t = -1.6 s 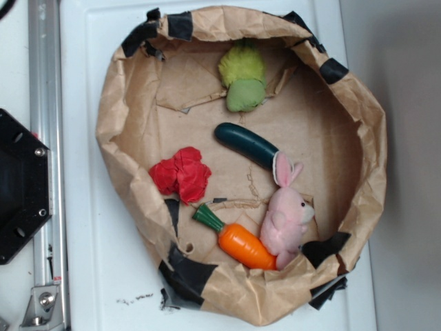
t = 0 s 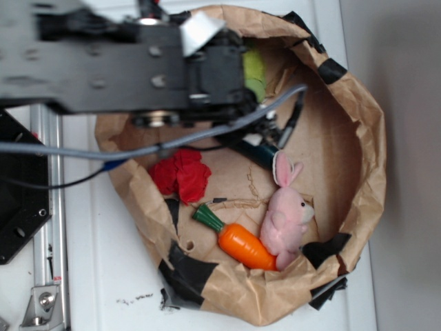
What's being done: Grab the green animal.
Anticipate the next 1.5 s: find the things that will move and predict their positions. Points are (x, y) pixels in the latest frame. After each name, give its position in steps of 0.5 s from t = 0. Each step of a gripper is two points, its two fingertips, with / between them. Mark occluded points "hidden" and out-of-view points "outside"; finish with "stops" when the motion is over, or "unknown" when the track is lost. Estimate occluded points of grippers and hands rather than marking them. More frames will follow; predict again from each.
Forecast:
robot gripper: (194, 84)/(252, 139) (233, 67)/(290, 120) (225, 71)/(277, 111) (211, 73)/(261, 120)

